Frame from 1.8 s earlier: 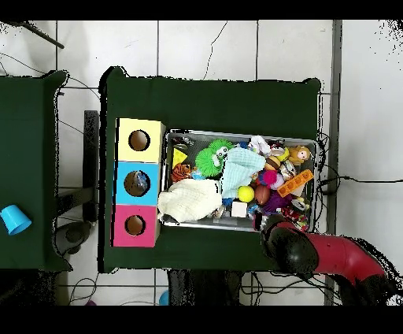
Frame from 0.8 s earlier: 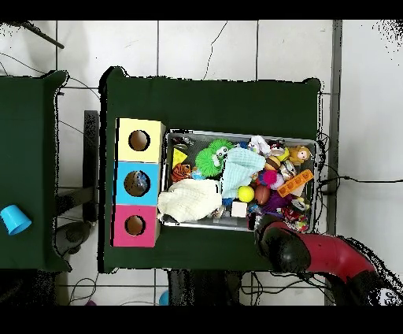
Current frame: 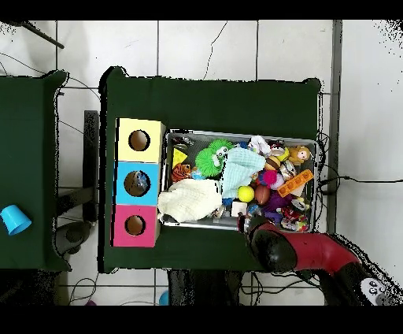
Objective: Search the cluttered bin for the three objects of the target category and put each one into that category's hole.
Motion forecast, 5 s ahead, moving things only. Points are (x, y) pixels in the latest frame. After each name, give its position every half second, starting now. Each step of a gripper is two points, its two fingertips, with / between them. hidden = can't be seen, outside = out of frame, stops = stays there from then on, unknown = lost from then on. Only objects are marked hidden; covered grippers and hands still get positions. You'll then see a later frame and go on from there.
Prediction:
gripper: (244, 212)/(256, 213) (247, 217)/(258, 218) (243, 221)/(255, 221) (241, 221)/(252, 221) (244, 219)/(255, 219) (248, 215)/(259, 215) (249, 210)/(260, 210) (253, 204)/(265, 205) (251, 201)/(263, 202) (250, 201)/(261, 201) (253, 205)/(264, 205)

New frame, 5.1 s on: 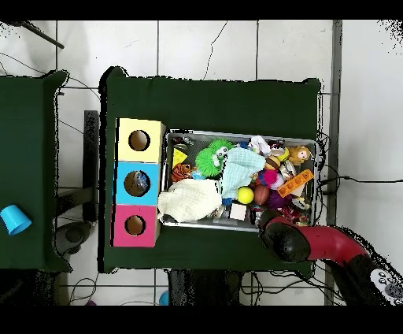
gripper: (254, 206)/(265, 206) (251, 207)/(262, 207) (247, 207)/(258, 206) (246, 207)/(257, 206) (250, 210)/(261, 209) (249, 219)/(260, 218) (249, 223)/(260, 223) (249, 223)/(260, 223) (253, 222)/(264, 222) (255, 220)/(266, 220) (251, 216)/(263, 216)

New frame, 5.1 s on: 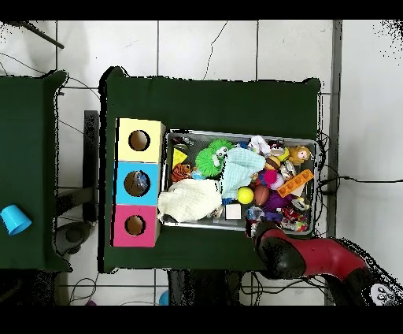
gripper: (251, 216)/(262, 216) (249, 214)/(261, 214) (253, 214)/(264, 214) (253, 213)/(264, 214) (244, 209)/(256, 208) (242, 206)/(253, 205) (248, 206)/(259, 207) (250, 207)/(261, 207) (250, 207)/(261, 207) (254, 209)/(266, 210) (261, 209)/(273, 210)

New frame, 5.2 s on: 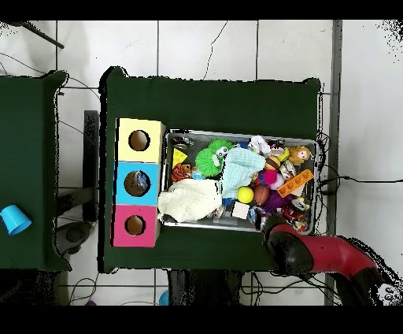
gripper: (261, 209)/(273, 210) (255, 211)/(267, 211) (253, 216)/(264, 216) (252, 218)/(264, 219) (253, 218)/(264, 218) (254, 218)/(265, 218) (263, 217)/(275, 218) (264, 216)/(275, 217) (258, 214)/(270, 215) (253, 213)/(265, 213) (249, 215)/(261, 215)

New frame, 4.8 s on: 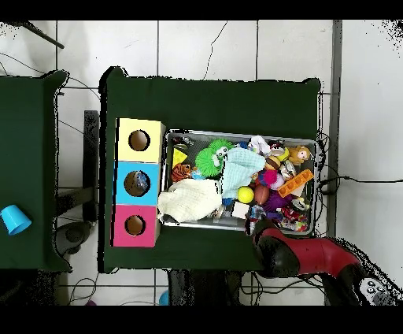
gripper: (251, 214)/(263, 214) (249, 216)/(260, 216) (250, 216)/(261, 216) (255, 217)/(266, 218) (256, 218)/(267, 218) (255, 217)/(266, 218) (253, 216)/(264, 216) (253, 215)/(265, 215) (254, 211)/(266, 211) (252, 204)/(263, 204) (251, 204)/(261, 204)

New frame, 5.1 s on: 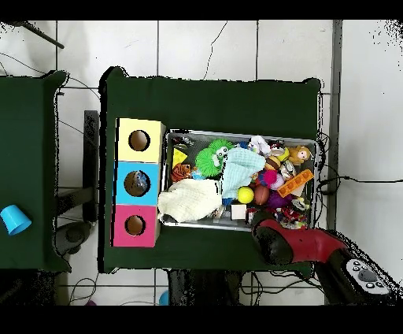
crushed clear plastic bottle: (258, 214) (258, 214) (262, 216) (264, 217) (270, 216) (266, 214) (262, 215) (257, 215) stops
gripper: (251, 204)/(261, 204) (257, 203)/(257, 203) (264, 204)/(264, 204) (275, 210)/(275, 210) (278, 209)/(278, 209) (275, 208)/(275, 208) (267, 209)/(267, 209) (260, 210)/(260, 210) (254, 210)/(266, 211) stops

